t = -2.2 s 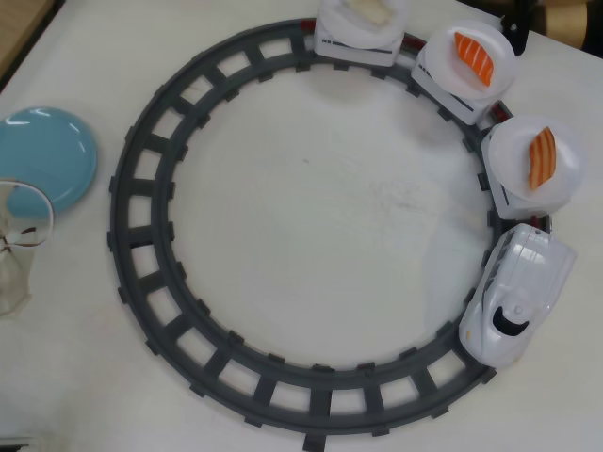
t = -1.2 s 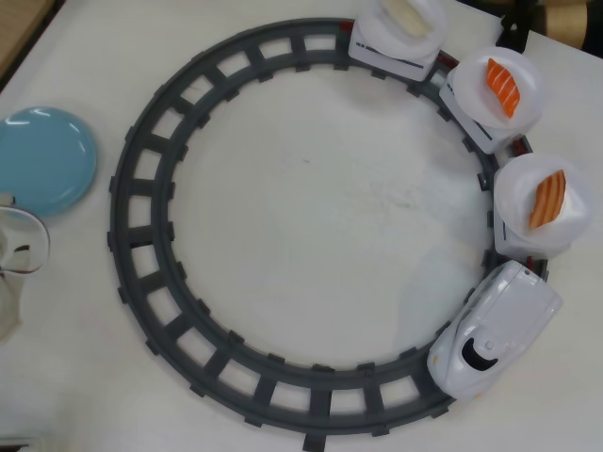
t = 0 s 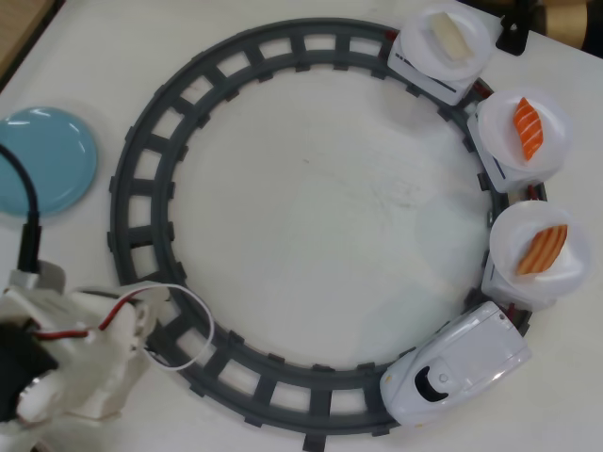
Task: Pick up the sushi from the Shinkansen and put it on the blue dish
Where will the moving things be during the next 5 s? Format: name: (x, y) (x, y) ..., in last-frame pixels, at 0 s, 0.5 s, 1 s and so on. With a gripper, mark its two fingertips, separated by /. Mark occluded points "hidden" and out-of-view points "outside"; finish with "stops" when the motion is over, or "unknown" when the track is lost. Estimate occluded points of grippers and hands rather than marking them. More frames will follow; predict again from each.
brown-striped orange sushi: (543, 250) (536, 269) (527, 290) (516, 308) (503, 326) (487, 343) (469, 358) (450, 370) (429, 382) (405, 390) (384, 397)
white-striped salmon sushi: (528, 128) (536, 147) (542, 166) (544, 186) (545, 207) (543, 228) (539, 249) (532, 269) (524, 288) (513, 308) (501, 323)
cream-white sushi: (450, 37) (466, 48) (482, 60) (496, 74) (508, 89) (520, 107) (530, 126) (537, 146) (544, 165) (548, 187) (549, 207)
white toy Shinkansen engine: (455, 364) (436, 376) (415, 385) (392, 392) (369, 397) (345, 398) (320, 397) (297, 392) (273, 387) (249, 378) (228, 367)
train car with white plate: (538, 253) (532, 273) (524, 292) (513, 310) (500, 327) (485, 344) (467, 357) (449, 369) (430, 379) (407, 388) (387, 393)
train car with white plate: (520, 137) (528, 155) (535, 173) (539, 192) (543, 211) (541, 233) (538, 254) (530, 273) (522, 293) (511, 314) (500, 327)
train car with white plate: (442, 50) (458, 62) (473, 75) (486, 88) (499, 102) (512, 119) (522, 137) (529, 156) (536, 175) (542, 196) (545, 214)
white robot gripper: (127, 358)/(127, 327) (183, 354)/(181, 321) (216, 380)/(211, 344) (273, 411)/(267, 372) (325, 435)/(319, 393) (335, 432)/(328, 391) (344, 427)/(337, 385) (360, 421)/(354, 379) (375, 416)/(369, 375) (381, 418)/(374, 379) (379, 410)/(376, 386)

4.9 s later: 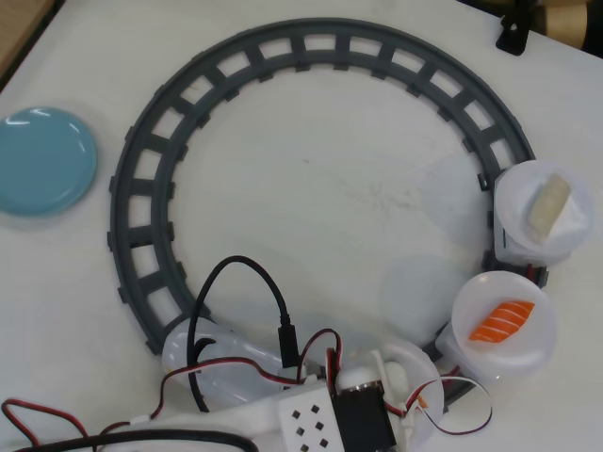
brown-striped orange sushi: (386, 396) (372, 392) (348, 346) (264, 258) (128, 209) (63, 192) (37, 172) (25, 170) (25, 178) stops
white-striped salmon sushi: (502, 322) (493, 332) (478, 345) (460, 359) (440, 370) (418, 379) (396, 386) (373, 390) (349, 392) (324, 392) (298, 387)
cream-white sushi: (549, 205) (549, 219) (547, 237) (542, 258) (535, 278) (526, 298) (514, 316) (499, 333) (483, 350) (465, 363) (443, 376)
white toy Shinkansen engine: (230, 368) (217, 359) (202, 347) (188, 334) (176, 321) (163, 303) (153, 284) (145, 264) (139, 243) (136, 222) (134, 201)
train car with white plate: (389, 393) (372, 395) (350, 397) (325, 397) (300, 394) (277, 389) (255, 380) (233, 370) (213, 358) (195, 344) (177, 326)
train car with white plate: (501, 326) (491, 336) (477, 350) (460, 363) (440, 374) (419, 383) (397, 390) (373, 395) (350, 397) (325, 397) (298, 394)
train car with white plate: (545, 212) (543, 225) (540, 242) (535, 263) (528, 283) (519, 301) (507, 319) (493, 335) (477, 350) (460, 364) (439, 376)
white robot gripper: (380, 411)/(376, 385) (370, 404)/(367, 380) (347, 359)/(344, 334) (260, 272)/(262, 245) (122, 222)/(128, 195) (57, 205)/(63, 179) (32, 184)/(36, 159) (22, 182)/(22, 159) (24, 190)/(21, 168) (23, 193)/(17, 167) (16, 188)/(8, 152)

